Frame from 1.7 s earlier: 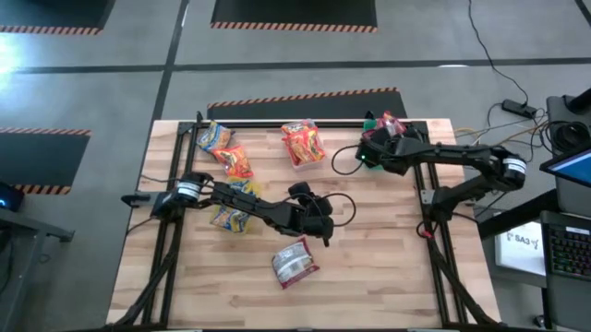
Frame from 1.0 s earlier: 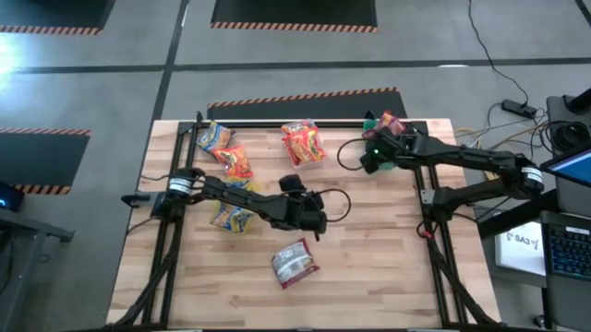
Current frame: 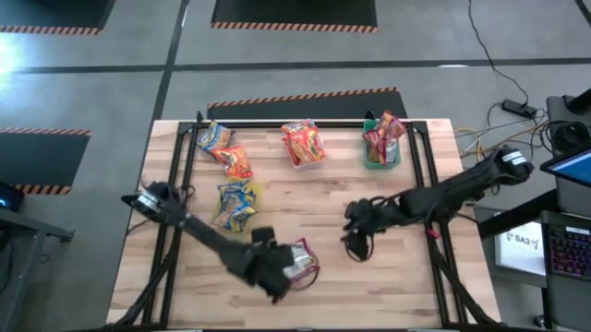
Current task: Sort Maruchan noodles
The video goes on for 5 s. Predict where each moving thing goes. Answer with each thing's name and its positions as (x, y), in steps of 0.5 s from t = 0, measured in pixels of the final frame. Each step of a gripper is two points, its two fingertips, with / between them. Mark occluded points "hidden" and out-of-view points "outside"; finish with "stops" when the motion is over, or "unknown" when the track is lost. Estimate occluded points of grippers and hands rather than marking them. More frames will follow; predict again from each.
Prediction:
maroon and white noodle packet: (295, 264) (295, 264) (295, 264) (305, 258) (315, 252) (322, 250) (325, 250) (327, 250) (329, 250) stops
robot's left gripper: (281, 250)/(283, 261) (270, 266)/(273, 277) (268, 268)/(271, 277) (285, 260)/(289, 269) (299, 252)/(302, 261) (297, 245)/(301, 255) (310, 258)/(312, 268) (314, 257)/(316, 267) (319, 259)/(321, 269) (319, 252)/(322, 261) (319, 250)/(322, 259)
robot's right gripper: (341, 238)/(344, 229) (333, 259)/(335, 248) (329, 260)/(329, 249) (330, 254)/(330, 242) (336, 254)/(337, 243) (353, 262)/(354, 251) (341, 249)/(345, 239) (332, 235)/(334, 226) (333, 239)/(336, 232) (336, 242)/(338, 236) (334, 250)/(336, 244)

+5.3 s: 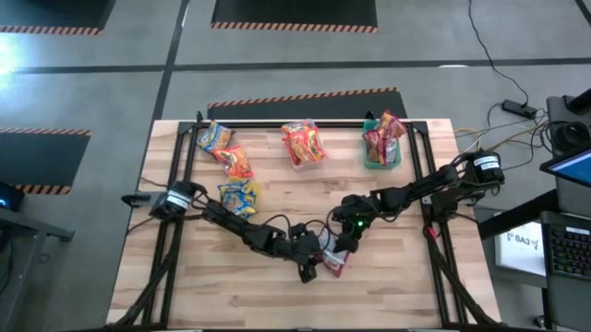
maroon and white noodle packet: (332, 252) (332, 252) (332, 252) (332, 253) (326, 246) (324, 235) (323, 233) (323, 231) (322, 229) (320, 226) (319, 221)
robot's left gripper: (319, 250)/(322, 259) (322, 244)/(325, 254) (321, 248)/(323, 258) (319, 246)/(321, 256) (305, 237)/(308, 247) (299, 236)/(303, 246) (293, 220)/(297, 229) (300, 220)/(304, 228) (304, 220)/(308, 228) (313, 217)/(316, 224) (320, 207)/(323, 215)
robot's right gripper: (333, 252)/(335, 247) (334, 252)/(335, 249) (334, 252)/(335, 249) (335, 250)/(335, 250) (330, 239)/(330, 239) (328, 228)/(328, 228) (340, 239)/(342, 236) (337, 229)/(343, 225) (329, 225)/(334, 222) (325, 225)/(328, 221) (325, 216)/(327, 213)

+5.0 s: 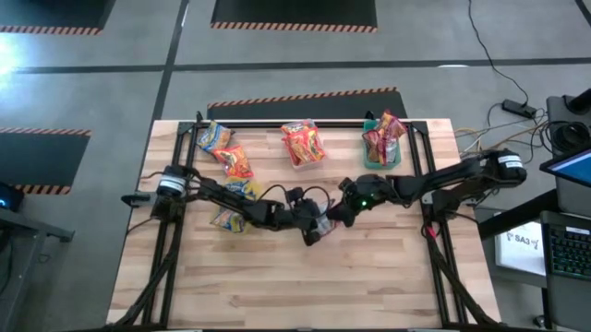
maroon and white noodle packet: (319, 221) (328, 189) (341, 159) (355, 144) (362, 139) (370, 135) (374, 131) stops
robot's left gripper: (320, 207)/(323, 215) (332, 175)/(335, 183) (340, 149)/(344, 156) (361, 144)/(365, 150) (376, 135)/(380, 142) (378, 134)/(381, 140) (374, 126)/(378, 132) (371, 132)/(374, 138) stops
robot's right gripper: (325, 216)/(327, 213) (334, 185)/(336, 182) (338, 162)/(342, 159) (351, 150)/(356, 146) (365, 139)/(372, 135) (378, 127)/(387, 124) (387, 119)/(396, 117) (375, 123)/(383, 120) (367, 133)/(374, 129) (371, 137)/(379, 132) (376, 138)/(383, 133)

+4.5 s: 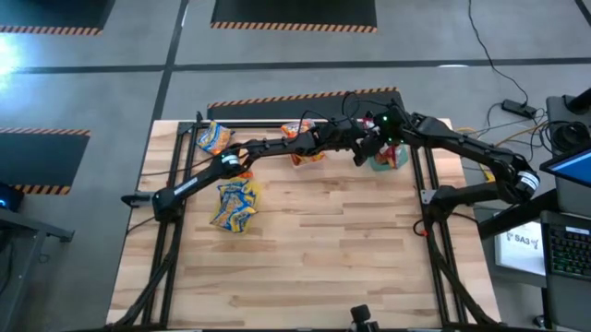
robot's left gripper: (370, 136)/(373, 142) (370, 135)/(373, 141) (370, 134)/(374, 140) (370, 133)/(373, 140) (370, 133)/(374, 140) (360, 144)/(363, 150) (330, 133)/(332, 140) (286, 123)/(289, 130) (241, 140)/(246, 145) (229, 153)/(235, 158) (230, 151)/(236, 156)
robot's right gripper: (371, 137)/(379, 132) (376, 138)/(383, 133) (380, 136)/(380, 136) (388, 131)/(388, 131) (394, 126)/(394, 126) (387, 127)/(389, 126) (375, 125)/(378, 123) (364, 130)/(367, 129) (362, 134)/(364, 133) stops

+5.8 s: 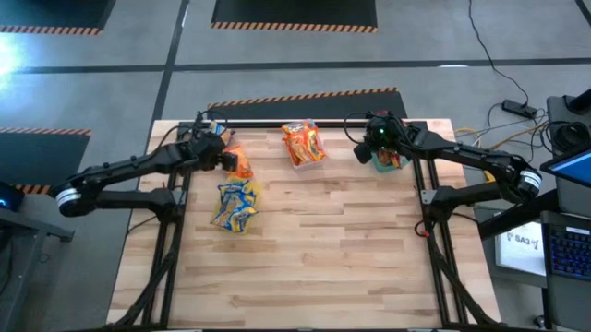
orange noodle packet: (234, 162) (234, 162) (236, 161) (240, 158) (245, 155) (255, 143) (275, 135) (298, 132) (306, 136) stops
robot's left gripper: (217, 156)/(230, 158) (219, 162)/(238, 159) (225, 163)/(243, 158) (232, 160)/(246, 157) (245, 157)/(251, 156) (255, 145)/(259, 145) (275, 126)/(278, 127) (297, 126)/(300, 128) (304, 133)/(306, 135) (304, 136)/(307, 138) (300, 126)/(309, 133)

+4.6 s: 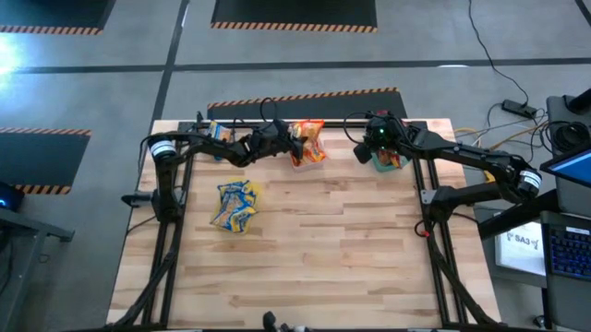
robot's left gripper: (304, 136)/(307, 138) (299, 122)/(308, 130) (297, 126)/(307, 133) (305, 140)/(312, 146) (298, 134)/(305, 141) (284, 127)/(293, 134) (248, 133)/(261, 138) (217, 133)/(235, 138) (207, 138)/(224, 143) (207, 142)/(224, 147) (219, 152)/(234, 156)

